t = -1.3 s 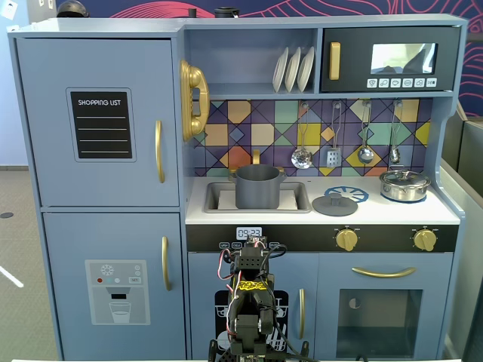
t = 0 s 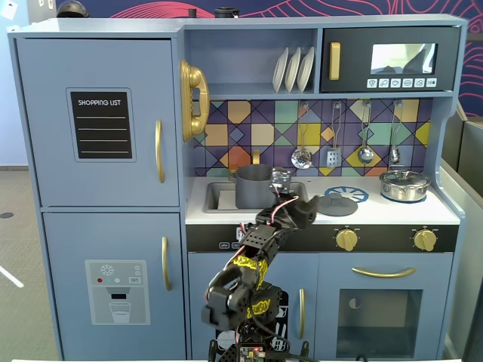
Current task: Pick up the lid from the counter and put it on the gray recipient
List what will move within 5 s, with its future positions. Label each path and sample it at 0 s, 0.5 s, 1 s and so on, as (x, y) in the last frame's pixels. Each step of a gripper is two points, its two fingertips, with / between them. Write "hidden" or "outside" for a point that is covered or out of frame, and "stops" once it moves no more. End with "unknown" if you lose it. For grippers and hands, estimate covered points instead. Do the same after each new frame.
gray lid: (335, 205) (335, 205) (335, 205) (335, 205) (332, 199) (328, 191) (324, 183) (294, 173) (269, 168) (264, 169) (258, 171)
black robot gripper: (300, 201)/(318, 196) (314, 205)/(332, 202) (325, 200)/(342, 198) (331, 198)/(341, 198) (328, 192)/(336, 192) (324, 184)/(331, 184) (319, 177)/(327, 177) (289, 167)/(297, 167) (264, 162)/(273, 162) (260, 163)/(267, 163) (255, 163)/(262, 163)

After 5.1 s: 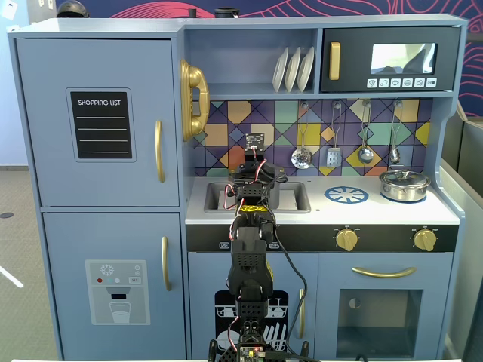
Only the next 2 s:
black robot gripper: (254, 164)/(261, 164) (254, 164)/(265, 164) (251, 163)/(266, 162) (251, 216)/(261, 215) (251, 242)/(258, 242)

